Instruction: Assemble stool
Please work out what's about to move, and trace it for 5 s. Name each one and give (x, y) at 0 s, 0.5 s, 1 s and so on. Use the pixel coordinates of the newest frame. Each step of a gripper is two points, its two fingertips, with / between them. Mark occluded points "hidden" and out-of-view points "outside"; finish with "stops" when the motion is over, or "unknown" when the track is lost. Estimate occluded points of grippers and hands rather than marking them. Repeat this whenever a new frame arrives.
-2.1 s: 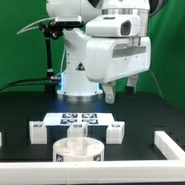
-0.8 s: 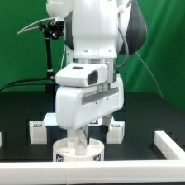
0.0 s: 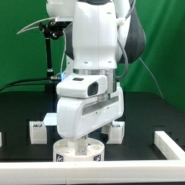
round white stool seat: (79, 152) (81, 152) (82, 152) (98, 151) (116, 151) (134, 152) (145, 153) (145, 155) (143, 154) stops
gripper: (86, 152)/(102, 143) (93, 148)/(96, 147) (94, 148)/(95, 147) (99, 147)/(99, 147) (123, 145)/(124, 145) (139, 143)/(139, 143) (152, 149)/(152, 149) (149, 152)/(153, 147) (144, 156)/(152, 144) (143, 145)/(152, 135) (134, 119)/(147, 112)

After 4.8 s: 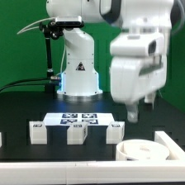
white stool leg: (115, 132) (115, 132) (115, 132) (115, 132) (115, 132) (115, 132) (115, 132) (115, 132) (115, 132) (118, 133) (121, 133)
gripper: (135, 120)/(147, 112) (130, 120)/(148, 113) (117, 118)/(147, 114) (107, 121)/(138, 120) (100, 119)/(131, 118) (100, 121)/(130, 120) (102, 125)/(131, 124) (105, 131)/(134, 131) (107, 133)/(135, 134) (110, 134)/(132, 134) (114, 134)/(128, 134)

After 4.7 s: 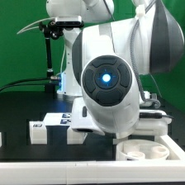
white stool leg: (121, 133) (121, 133) (124, 102) (126, 96) (129, 91) (147, 100) (147, 108) (139, 126) (137, 132) (138, 134) (138, 135)
gripper: (114, 134)/(128, 134) (114, 133)/(128, 134) (116, 105)/(131, 104) (123, 105)/(139, 104) (120, 88)/(137, 86) (135, 97)/(153, 93) (144, 95)/(164, 91) (128, 120)/(146, 117) (129, 124)/(147, 122) (129, 128)/(147, 125) (123, 128)/(154, 124)

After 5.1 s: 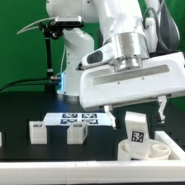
white stool leg: (138, 136) (138, 136) (140, 136) (141, 137) (141, 137) (141, 137) (141, 137) (141, 137) (141, 137) (141, 136) (145, 136)
gripper: (121, 128)/(156, 123) (121, 128)/(157, 122) (128, 114)/(165, 108) (113, 114)/(147, 107) (124, 116)/(158, 108) (132, 118)/(161, 106) (133, 117)/(161, 106) (138, 129)/(147, 114) (141, 135)/(146, 124) (139, 134)/(149, 127) (137, 133)/(155, 130)

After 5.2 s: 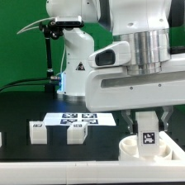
white stool leg: (148, 136) (153, 135) (158, 137) (162, 138) (167, 139) stops
gripper: (138, 132)/(158, 131) (142, 131)/(162, 131) (149, 129)/(163, 132) (155, 128)/(164, 133) (168, 129)/(167, 135) (160, 121)/(177, 128) (155, 120)/outside (155, 127)/outside (158, 128)/outside (161, 132)/(174, 121) (162, 129)/(172, 124)

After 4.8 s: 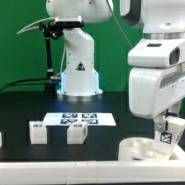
white stool leg: (168, 139) (167, 139) (164, 139) (162, 139) (160, 138) stops
gripper: (162, 130)/(171, 123) (159, 129)/(173, 125) (155, 127)/(175, 128) (156, 126)/(174, 129) (163, 126)/(170, 131) (161, 124)/(175, 131) (150, 113)/outside (145, 115)/(180, 112) (141, 116)/(169, 111) (163, 124)/(169, 116) (163, 135)/(162, 123)

